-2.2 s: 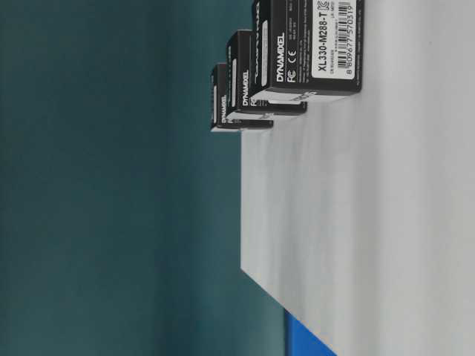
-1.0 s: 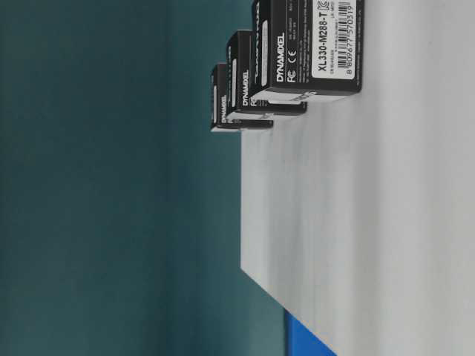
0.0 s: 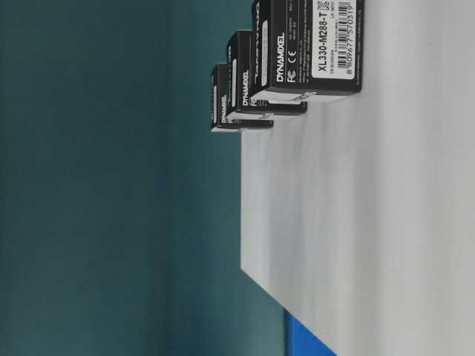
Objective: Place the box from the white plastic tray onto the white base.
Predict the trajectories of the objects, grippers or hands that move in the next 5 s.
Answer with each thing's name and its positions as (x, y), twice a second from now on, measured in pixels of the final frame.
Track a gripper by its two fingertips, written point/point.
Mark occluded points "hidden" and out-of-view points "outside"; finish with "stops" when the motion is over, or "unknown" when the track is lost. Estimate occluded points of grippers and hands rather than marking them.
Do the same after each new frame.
black robot gripper: outside outside outside outside outside outside outside (338, 0)/(349, 0) (339, 5)/(349, 0) (340, 10)/(349, 0) (335, 16)/(343, 0)

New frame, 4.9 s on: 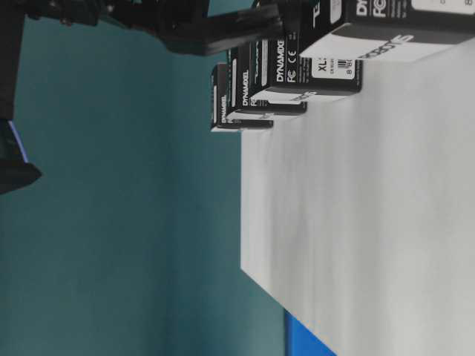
black robot gripper: (341, 15)/(349, 0) (306, 19)/(316, 0) (232, 9)/(242, 0) outside outside outside outside outside outside outside outside

